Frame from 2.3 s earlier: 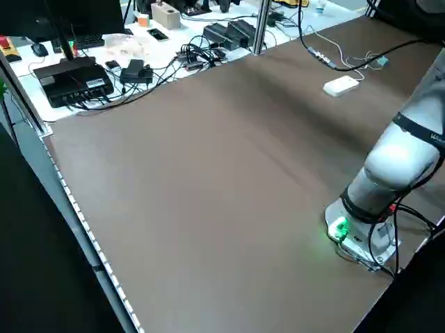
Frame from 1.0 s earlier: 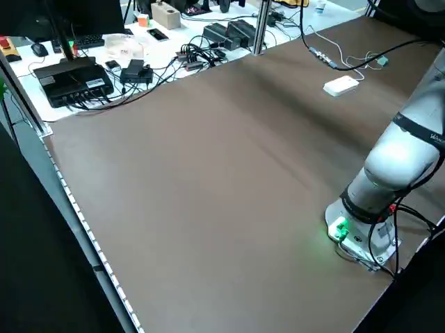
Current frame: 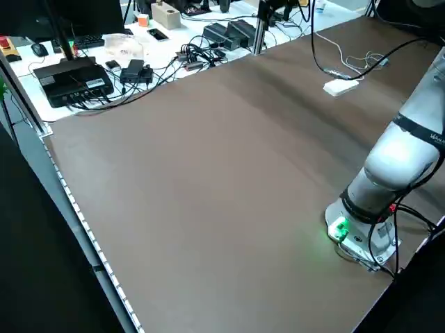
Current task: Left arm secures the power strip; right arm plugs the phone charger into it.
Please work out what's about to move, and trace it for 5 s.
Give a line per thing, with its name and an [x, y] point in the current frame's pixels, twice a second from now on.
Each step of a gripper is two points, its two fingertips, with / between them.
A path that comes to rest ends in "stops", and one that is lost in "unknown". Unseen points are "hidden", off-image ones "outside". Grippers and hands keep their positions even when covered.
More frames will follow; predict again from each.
left gripper: [266, 30]/[285, 22] [276, 42]/[293, 32] [286, 54]/[300, 42] [299, 64]/[314, 53] [312, 74]/[328, 64] [324, 84]/[341, 74] [327, 88]/[343, 78] [331, 93]/[344, 82] [333, 96]/[344, 85] [333, 95]/[342, 86] [333, 95]/[341, 87]
right gripper: outside outside outside outside outside [381, 46]/[395, 54] [379, 49]/[393, 58] [378, 53]/[391, 61] [377, 56]/[390, 64] stops

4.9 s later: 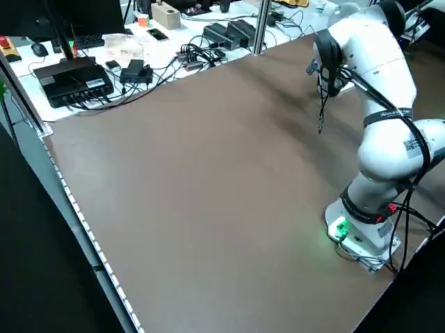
right gripper: [378, 58]/[388, 65] [379, 59]/[386, 64] [379, 59]/[386, 64] [379, 59]/[386, 64] [375, 56]/[382, 61] [372, 54]/[379, 58] [362, 54]/[369, 59] [354, 57]/[361, 61] [350, 60]/[357, 64] [348, 62]/[355, 67] [347, 64]/[354, 69]

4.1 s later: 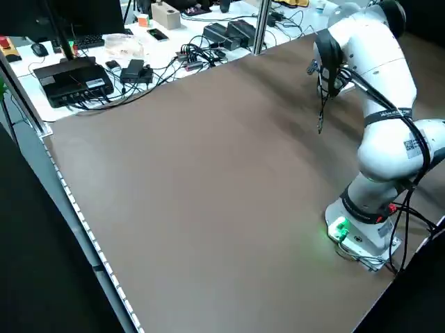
right gripper: [348, 60]/[355, 65] [347, 63]/[354, 68] [346, 65]/[353, 70] [346, 67]/[353, 72] [346, 69]/[353, 73] [346, 70]/[353, 75] stops

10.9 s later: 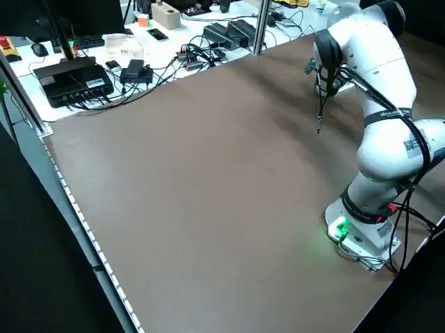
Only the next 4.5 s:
left gripper: [331, 96]/[346, 83] [326, 90]/[344, 79] [311, 75]/[331, 66] [287, 58]/[309, 50] [265, 46]/[287, 39] outside outside outside outside outside
right gripper: [345, 69]/[359, 78] [353, 54]/[368, 63] outside outside outside outside outside outside outside outside

